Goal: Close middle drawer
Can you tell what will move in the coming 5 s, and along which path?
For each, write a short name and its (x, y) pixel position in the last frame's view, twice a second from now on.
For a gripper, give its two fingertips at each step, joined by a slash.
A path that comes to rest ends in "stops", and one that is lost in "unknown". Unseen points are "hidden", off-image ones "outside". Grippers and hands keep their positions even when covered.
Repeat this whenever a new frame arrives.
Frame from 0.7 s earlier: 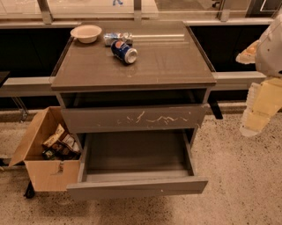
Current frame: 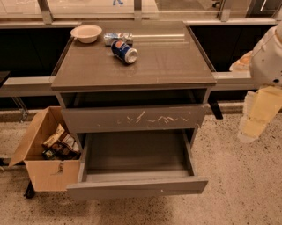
robot gripper: (230, 69)/(245, 139) (207, 109)/(231, 172) (191, 145)/(213, 202) (182, 168)/(201, 220) (175, 171)/(195, 222) (167, 180)/(188, 223) (165, 197)/(177, 220) (166, 206)/(171, 215) (167, 210)/(169, 213) (167, 208)/(169, 211) (167, 201)/(170, 204)

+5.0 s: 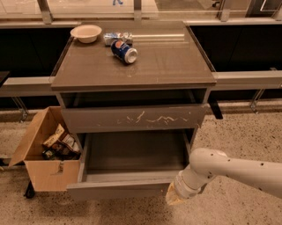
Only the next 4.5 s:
gray middle drawer: (137, 163) (137, 162) (137, 161) (137, 160) (136, 154) (136, 149) (136, 149) (136, 149) (136, 143) (135, 136)
robot gripper: (167, 201)/(170, 204) (167, 198)/(170, 201) (167, 195)/(170, 198) (167, 192)/(170, 196) (165, 182)/(176, 205) (162, 171)/(180, 211) (160, 171)/(175, 203) (161, 171)/(166, 182) (160, 160)/(168, 181) (159, 148)/(172, 188)

